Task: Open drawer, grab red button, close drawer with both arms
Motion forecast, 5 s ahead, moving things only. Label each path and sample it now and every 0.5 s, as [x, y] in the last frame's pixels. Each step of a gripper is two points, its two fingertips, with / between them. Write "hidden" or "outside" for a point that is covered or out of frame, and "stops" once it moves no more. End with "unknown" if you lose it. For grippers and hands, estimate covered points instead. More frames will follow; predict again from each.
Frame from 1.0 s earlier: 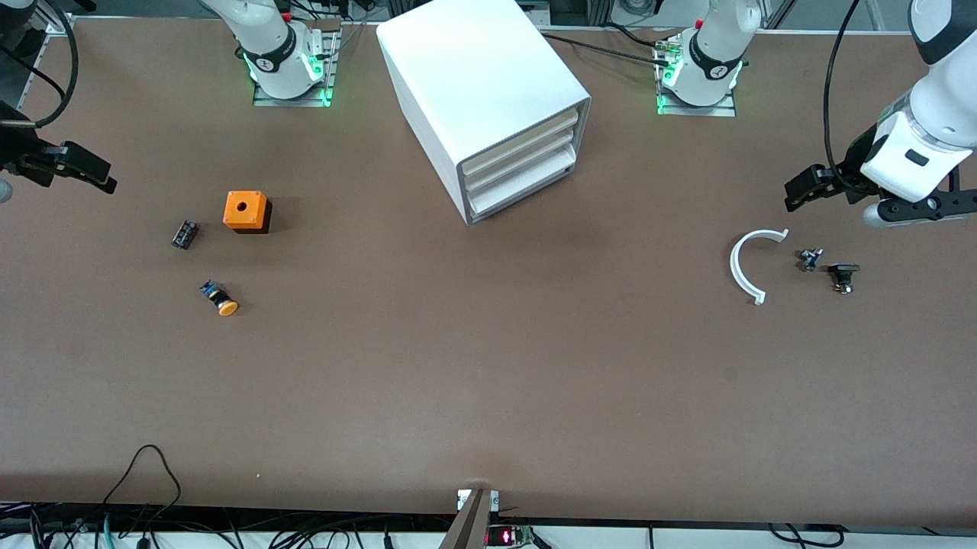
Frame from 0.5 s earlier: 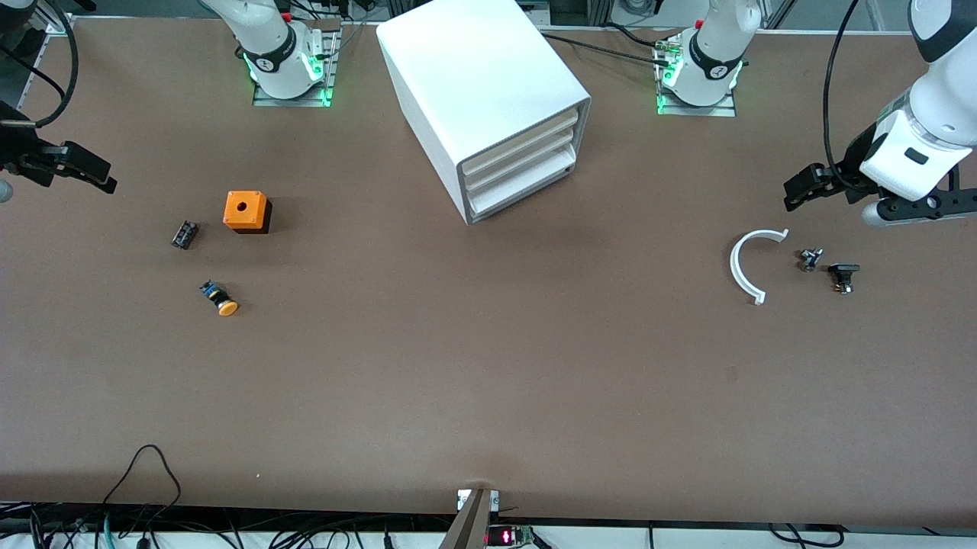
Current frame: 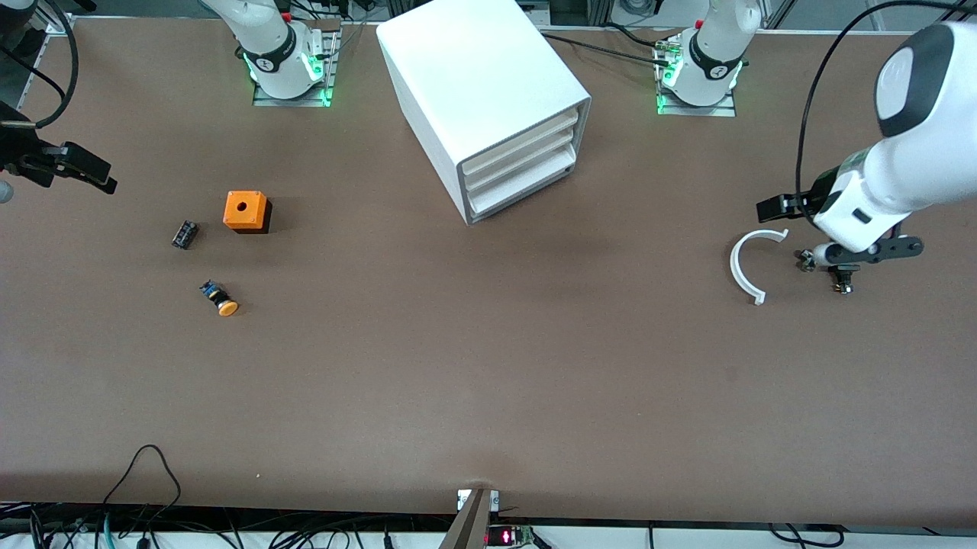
white drawer: [499, 128] [499, 128] [499, 128] [499, 128] [500, 129] [512, 146] [545, 192] stops
robot's left gripper: [759, 217]/[812, 211] [672, 223]/[713, 221] [571, 188]/[600, 193] [520, 149]/[545, 159] [524, 147]/[543, 155] [545, 175]/[552, 178] [589, 224]/[601, 229] [710, 256]/[745, 272] [807, 190]/[865, 194] [795, 193]/[854, 193] [795, 193]/[854, 193]
robot's right gripper: [54, 183]/[112, 189] [81, 198]/[136, 204] [137, 214]/[186, 215] [175, 260]/[225, 245] [230, 280]/[278, 255] [269, 287]/[314, 258] [406, 272]/[441, 231] [503, 251]/[521, 206] [525, 231]/[533, 188] [517, 220]/[521, 178] [517, 217]/[520, 176]

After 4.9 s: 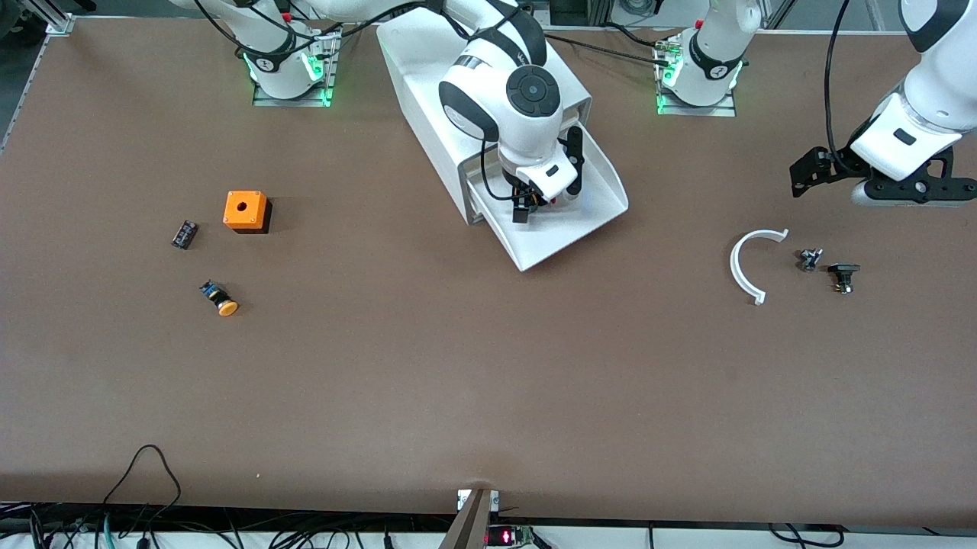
white drawer: [545, 192] [545, 192] [545, 192] [545, 192] [545, 192] [545, 192] [545, 192] [545, 192] [525, 165] [511, 145] [499, 128]
red push button: hidden hidden hidden [542, 209] [529, 226] [459, 272] [335, 313] [290, 321] [278, 312] stops
robot's left gripper: [795, 193]/[854, 193] [795, 193]/[854, 193] [796, 193]/[856, 193] [794, 197]/[853, 197] [779, 211]/[834, 212] [743, 234]/[794, 229] [668, 267]/[712, 257] [609, 256]/[649, 245] [564, 220]/[604, 212] [535, 188]/[574, 184] [524, 172]/[563, 169]
robot's right gripper: [518, 216]/[521, 175] [514, 222]/[516, 182] [522, 224]/[523, 189] [523, 220]/[523, 204] [529, 224]/[529, 209] [442, 280]/[453, 268] [304, 309]/[320, 302] [271, 311]/[287, 307] [262, 303]/[280, 300] [234, 298]/[279, 299] [208, 290]/[258, 296]

